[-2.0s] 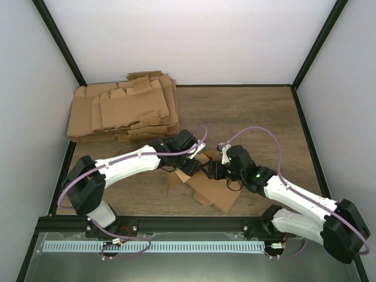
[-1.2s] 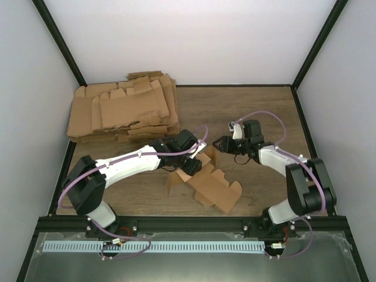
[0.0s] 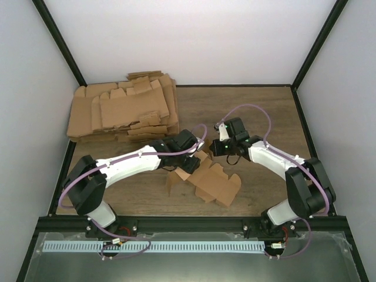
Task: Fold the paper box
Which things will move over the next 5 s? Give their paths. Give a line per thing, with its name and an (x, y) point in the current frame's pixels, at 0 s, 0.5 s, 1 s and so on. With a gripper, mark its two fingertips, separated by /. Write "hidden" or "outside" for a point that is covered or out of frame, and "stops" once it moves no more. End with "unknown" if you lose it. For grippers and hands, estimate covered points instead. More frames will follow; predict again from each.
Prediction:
brown cardboard box: (207, 176) (209, 173) (208, 174) (209, 176) (209, 178) (207, 182) (207, 182) (207, 182) (206, 182) (205, 183) (204, 184)
robot's right gripper: (210, 148)/(211, 148) (211, 151)/(212, 151) (208, 163)/(209, 163) (204, 165)/(208, 165) (201, 170)/(209, 169) (201, 173)/(214, 171) (220, 149)/(230, 150) (219, 152)/(223, 153) (215, 160)/(218, 160) (215, 164)/(221, 163) (214, 159)/(222, 156)

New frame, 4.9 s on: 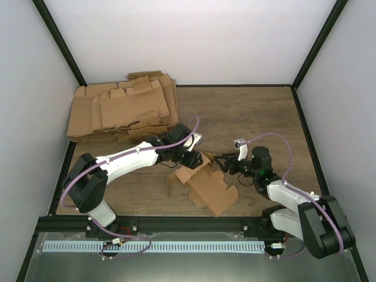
brown cardboard box: (204, 184) (203, 186) (202, 185) (202, 185) (202, 188) (200, 190) (195, 193) (193, 193) stops
robot's left gripper: (193, 158)/(202, 162) (194, 157)/(202, 161) (193, 156)/(200, 159) (193, 157)/(200, 160) (193, 157)/(201, 161) (192, 158)/(199, 161) (189, 157)/(195, 160) (185, 155)/(195, 159) (174, 162)/(183, 164) (180, 164)/(188, 164) (181, 164)/(188, 165)
robot's right gripper: (215, 158)/(222, 155) (209, 166)/(214, 161) (206, 169)/(212, 162) (206, 158)/(213, 152) (202, 167)/(205, 161) (199, 174)/(203, 166) (196, 176)/(200, 168) (193, 177)/(198, 168) (190, 176)/(195, 167) (186, 179)/(190, 170) (184, 170)/(185, 169)

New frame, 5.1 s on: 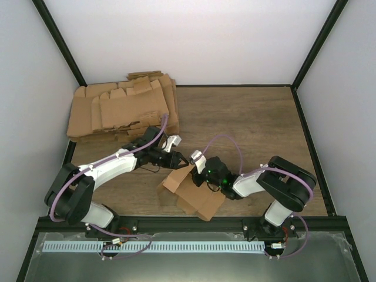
brown cardboard box: (192, 192) (192, 187) (192, 183) (193, 179) (198, 159) (199, 153) (198, 153) (193, 153) (187, 156) (183, 162) (183, 165)
robot's left gripper: (181, 163)/(188, 164) (182, 163)/(189, 164) (182, 163)/(189, 163) (176, 152)/(189, 155) (160, 134)/(176, 141) (174, 159)/(189, 163) (177, 159)/(187, 161) (180, 154)/(180, 154) (172, 158)/(173, 158) (172, 162)/(175, 163) (172, 161)/(178, 164)
robot's right gripper: (187, 166)/(187, 165) (193, 161)/(195, 159) (193, 159)/(193, 159) (198, 155)/(198, 155) (213, 143)/(214, 143) (216, 142)/(217, 143) (215, 143)/(216, 143) (203, 150)/(210, 155) (194, 168)/(206, 171) (206, 166)/(217, 168) (204, 155)/(212, 157)

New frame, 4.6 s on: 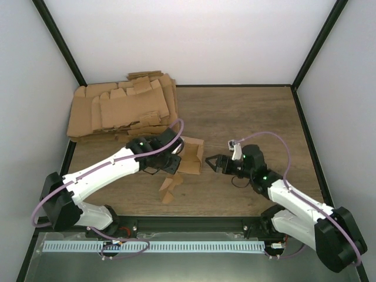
robot's left gripper: (173, 163)/(175, 164) (170, 157)/(177, 160) (156, 138)/(172, 138) (168, 140)/(179, 139) (172, 147)/(179, 146) (173, 150)/(180, 149) (176, 152)/(183, 151) (177, 152)/(186, 150) (178, 154)/(187, 152) stops
robot's right gripper: (206, 159)/(217, 161) (203, 155)/(211, 157) (201, 154)/(209, 155) (200, 155)/(208, 156) (203, 150)/(211, 150) (199, 154)/(207, 154) (197, 157)/(205, 156) (196, 156)/(205, 156) (197, 156)/(206, 155) (205, 151)/(216, 148) (190, 133)/(201, 124)

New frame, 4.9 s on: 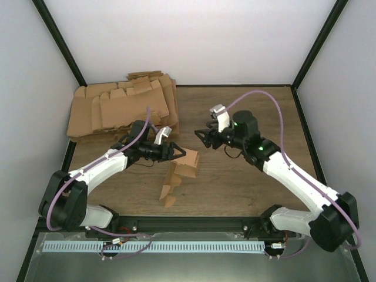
brown cardboard box: (181, 171) (181, 171) (179, 171) (174, 169) (172, 165) (173, 164) (176, 164) (178, 163) (180, 162) (179, 157) (178, 148)
robot's left gripper: (177, 155)/(185, 153) (175, 155)/(184, 153) (166, 148)/(178, 149) (162, 158)/(174, 159) (153, 159)/(168, 161) (153, 155)/(168, 158) (155, 156)/(170, 158) (156, 156)/(171, 158) (157, 157)/(171, 159) (156, 152)/(171, 154) (151, 137)/(166, 140)
robot's right gripper: (195, 132)/(206, 124) (184, 146)/(192, 137) (179, 161)/(185, 150) (183, 160)/(190, 149) (184, 161)/(191, 149) (187, 157)/(195, 145) (191, 151)/(197, 141) (191, 153)/(198, 143) (192, 157)/(199, 147) (194, 152)/(198, 145) (197, 146)/(200, 143)

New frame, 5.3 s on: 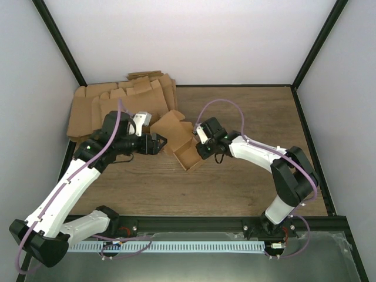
brown cardboard box: (179, 140) (183, 151) stops
robot's left gripper: (151, 138)/(167, 141) (156, 153)/(170, 154) (158, 154)/(172, 154) (157, 156)/(171, 156) (157, 159)/(172, 158) (163, 154)/(180, 156) (156, 152)/(174, 151) (157, 157)/(172, 154) (156, 155)/(168, 152) (161, 154)/(170, 152) (165, 153)/(165, 153)
robot's right gripper: (198, 150)/(201, 148) (201, 167)/(204, 166) (197, 165)/(201, 162) (199, 163)/(202, 161) (191, 162)/(204, 154) (187, 153)/(207, 142) (191, 140)/(210, 130) (168, 151)/(178, 129) (161, 150)/(169, 128) (165, 145)/(176, 123) (166, 144)/(177, 122)

